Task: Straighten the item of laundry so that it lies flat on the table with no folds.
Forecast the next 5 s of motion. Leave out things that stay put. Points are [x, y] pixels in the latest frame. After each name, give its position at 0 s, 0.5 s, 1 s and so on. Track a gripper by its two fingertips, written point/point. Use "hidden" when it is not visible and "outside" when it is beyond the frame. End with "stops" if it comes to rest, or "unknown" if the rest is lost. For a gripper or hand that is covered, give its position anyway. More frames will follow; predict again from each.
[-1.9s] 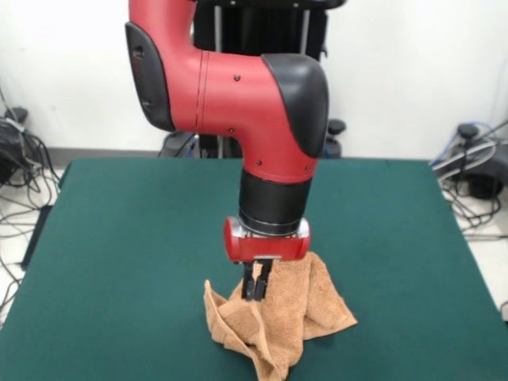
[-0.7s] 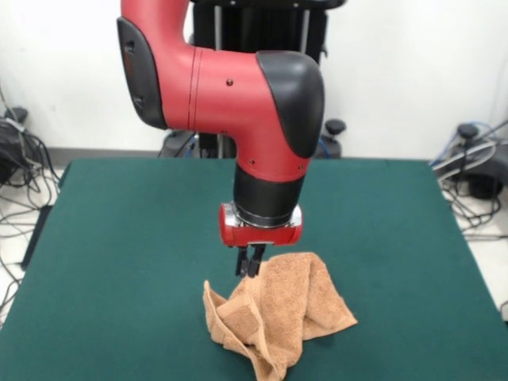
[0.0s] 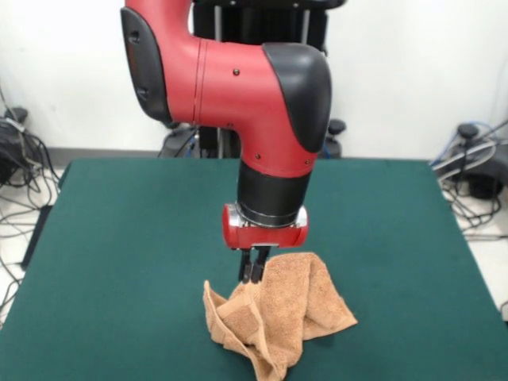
gripper: [253, 283]/[253, 283] [281, 285]/[252, 288] [281, 289]/[252, 291] [279, 290]/[250, 292] [280, 298]/[253, 301] [283, 307]/[256, 310] [282, 312]/[255, 315] [281, 314]/[253, 316] [275, 317]/[246, 319] [264, 312]/[233, 313] [266, 316]/[235, 317]

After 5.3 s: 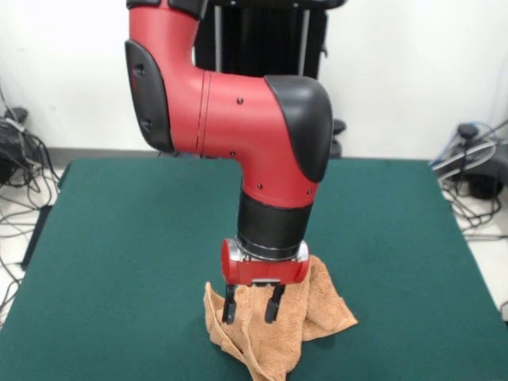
orange towel: [275, 314] [275, 314] [275, 314] [275, 314] [275, 314] [275, 314] [275, 314] [273, 309] [269, 297] [261, 274] [265, 218]
gripper: [268, 322]/[238, 324] [267, 329]/[237, 331] [266, 332]/[237, 334] [267, 334]/[238, 336] [266, 334]/[238, 336] [250, 337]/[250, 337] [250, 339]/[250, 339] [250, 317]/[250, 317] [232, 275]/[232, 275] [229, 202]/[229, 202] [273, 95]/[273, 95]

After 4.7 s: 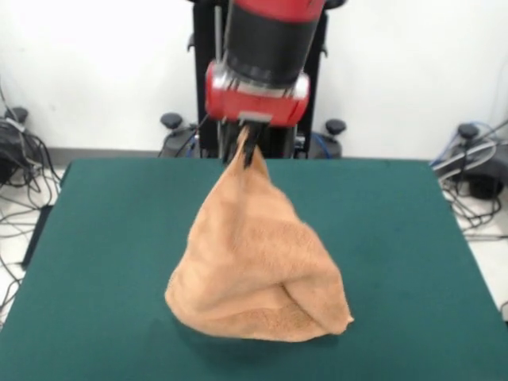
orange towel: [256, 263] [271, 188] [300, 149] [266, 172] [294, 172] [299, 183] [288, 192] [324, 181] [338, 172] [338, 175] [316, 188]
gripper: [240, 165]/[240, 165] [303, 39]/[303, 39] outside outside [334, 20]/[334, 20] [338, 47]/[338, 47] [351, 61]/[351, 61] [406, 57]/[406, 57] [426, 54]/[426, 54] [428, 53]/[428, 53] [364, 89]/[364, 89]

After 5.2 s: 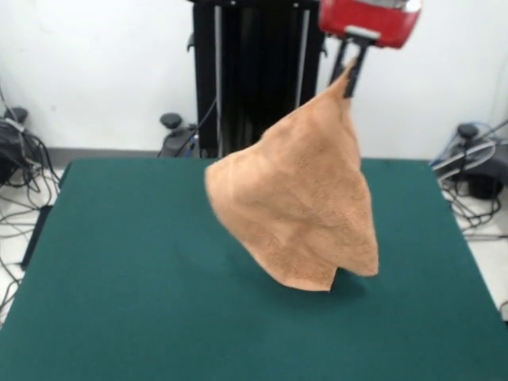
orange towel: [302, 196] [291, 201] [291, 203] [288, 203] [285, 202] [275, 204] [269, 195] [279, 183] [287, 177] [289, 187] [291, 192]
gripper: [340, 96]/[340, 96] [318, 102]/[318, 102] [333, 108]/[333, 108] [328, 115]/[328, 115] [319, 108]/[319, 108] [271, 110]/[271, 110] [255, 101]/[255, 101] [280, 83]/[280, 83] [292, 82]/[292, 82] [287, 104]/[287, 104] [277, 121]/[277, 121]

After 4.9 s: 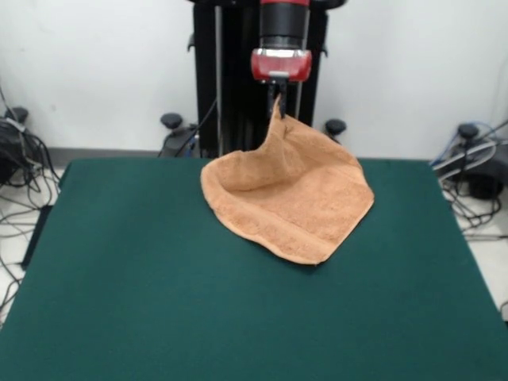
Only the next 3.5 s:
orange towel: [291, 191] [291, 193] [290, 191] [283, 186] [277, 187] [281, 196] stops
gripper: [279, 117]/[279, 117] [275, 123]/[275, 123] [273, 118]/[273, 118] [262, 105]/[262, 105] [262, 102]/[241, 99] [260, 101]/[239, 97] [261, 92]/[240, 87] [275, 70]/[255, 64]

